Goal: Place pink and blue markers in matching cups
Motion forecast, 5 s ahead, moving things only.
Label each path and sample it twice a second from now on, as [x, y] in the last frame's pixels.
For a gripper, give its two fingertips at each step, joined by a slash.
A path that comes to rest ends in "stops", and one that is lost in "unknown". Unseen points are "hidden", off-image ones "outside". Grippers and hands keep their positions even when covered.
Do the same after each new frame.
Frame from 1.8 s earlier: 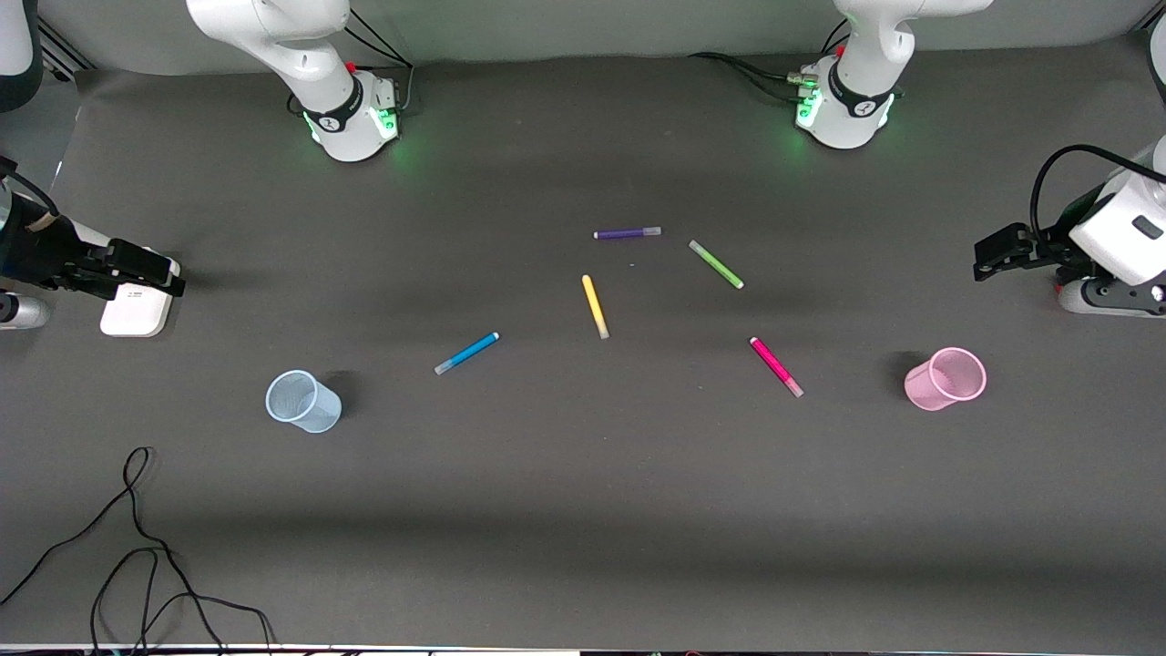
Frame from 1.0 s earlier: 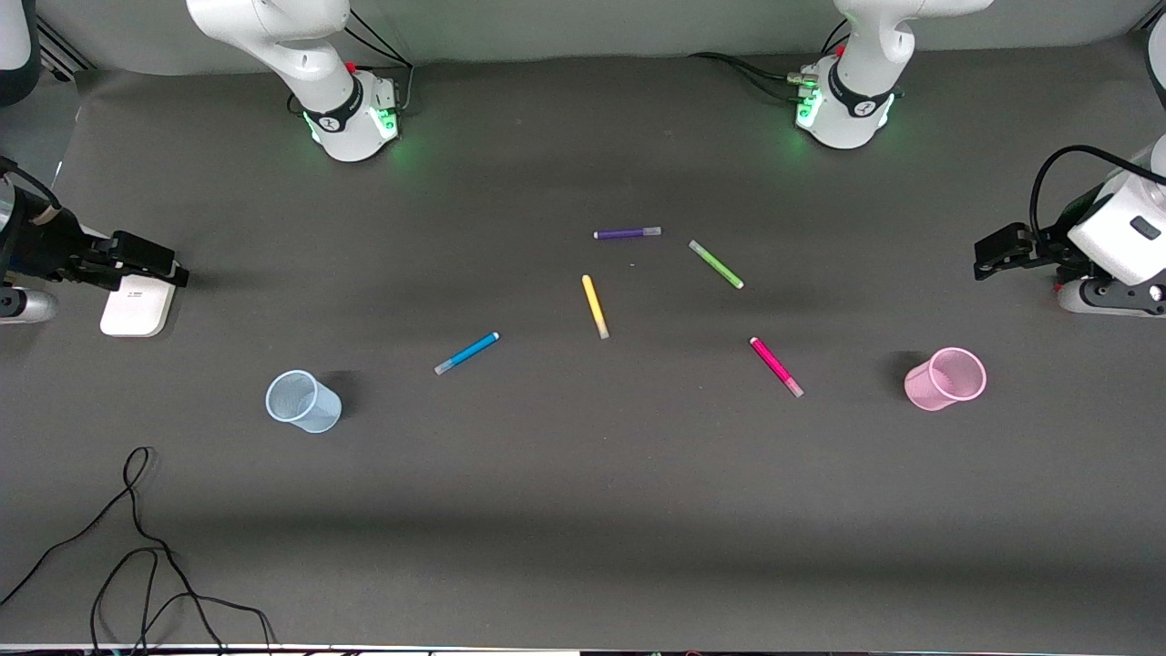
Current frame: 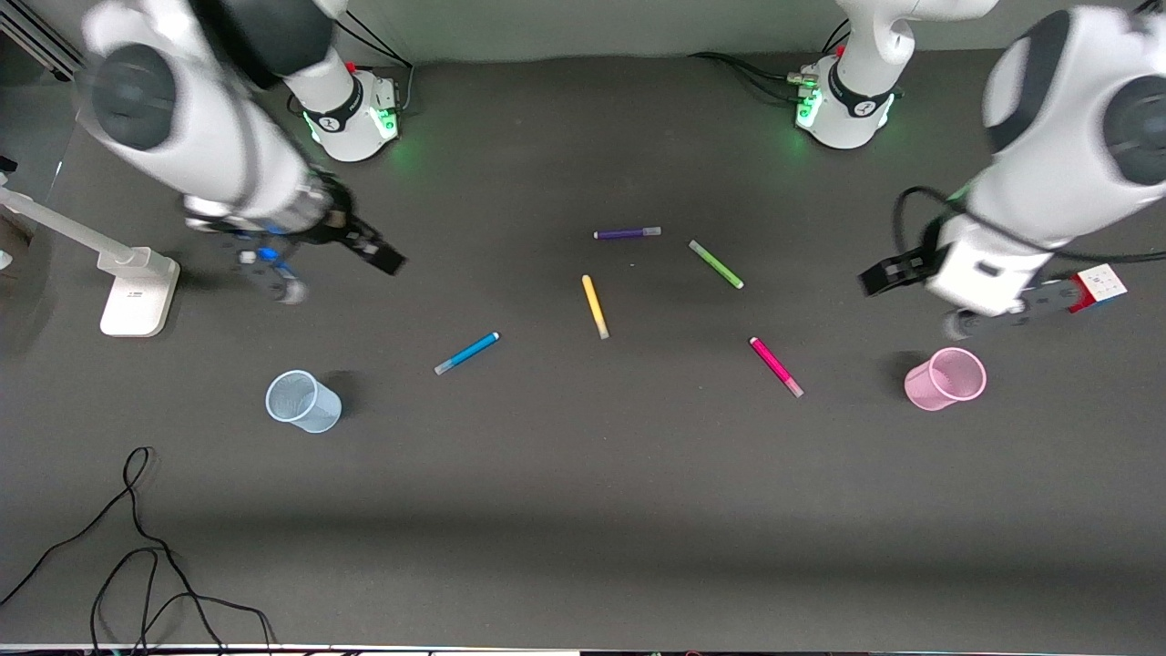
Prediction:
blue marker: [468, 354] [468, 354] [468, 354] [468, 354] [468, 354] [468, 354] [468, 354] [465, 353] [448, 359] [377, 350] [260, 315]
pink marker: [776, 366] [776, 366] [776, 366] [776, 366] [776, 366] [775, 368] [779, 373] [836, 367] [943, 344] [1007, 323] [1013, 314]
robot's left gripper: [872, 290]/[937, 269] [799, 330]/[844, 292] [781, 349]/[819, 314] [750, 365]/[785, 335] [747, 373]/[778, 345] [750, 373]/[773, 352] [759, 366]/[766, 361] [810, 369]/[817, 362] [941, 329]/[952, 325] [1012, 308]/[1023, 309] [1007, 299]/[1018, 300]
robot's right gripper: [349, 223]/[397, 262] [395, 265]/[435, 307] [425, 294]/[454, 337] [458, 312]/[478, 355] [471, 315]/[488, 356] [472, 320]/[488, 359] [478, 326]/[490, 357] [489, 336]/[492, 343] [490, 338]/[493, 346] [430, 361]/[433, 371] [300, 286]/[305, 297]

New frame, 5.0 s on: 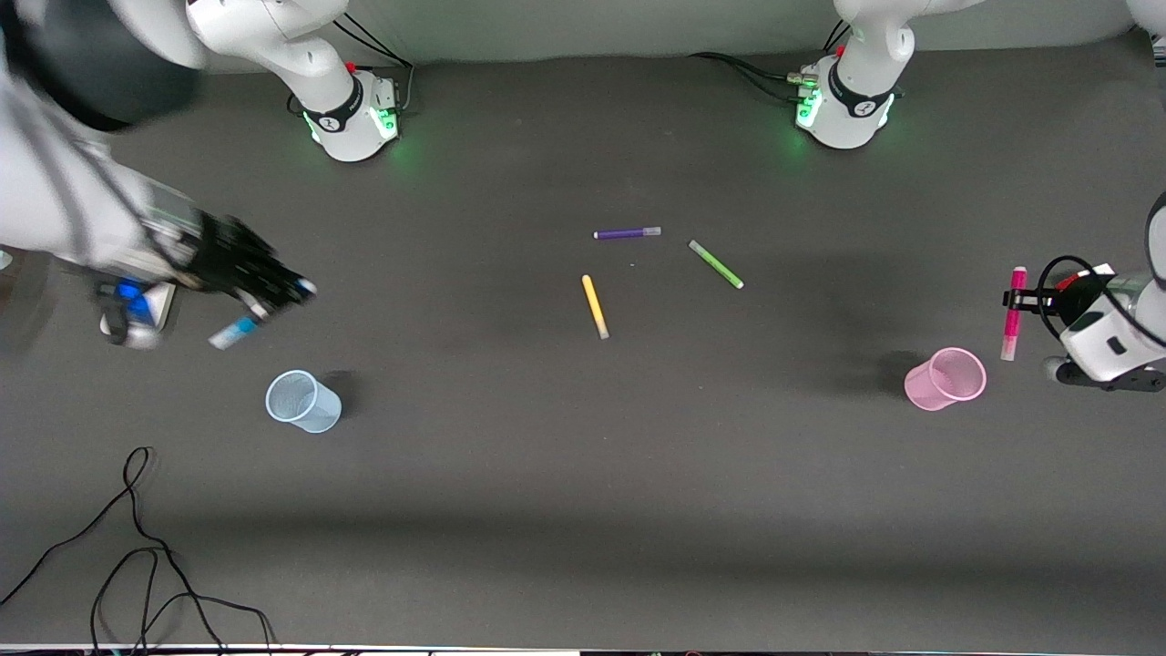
blue marker: [260, 315] [224, 323] [226, 342] [273, 372] [284, 379] [293, 384] [299, 391] stops
pink marker: [1013, 313] [996, 325] [975, 335] [971, 337] [961, 350] [952, 363] [944, 374] stops
robot's left gripper: [1007, 299]/[1019, 300] [992, 312]/[1003, 311] [971, 320]/[981, 320] [967, 321]/[977, 321] [956, 329]/[985, 329] [983, 340]/[1044, 338] [1038, 290]/[1111, 291] [1001, 264]/[1077, 271] [985, 264]/[1060, 269] stops
robot's right gripper: [304, 289]/[309, 299] [208, 280]/[216, 287] [236, 304]/[243, 308] [278, 339]/[285, 343] [298, 342]/[304, 346] [304, 344]/[310, 347] [295, 342]/[315, 354] [259, 345]/[292, 365] [177, 320]/[221, 336] [146, 259]/[201, 267] [158, 250]/[224, 248]

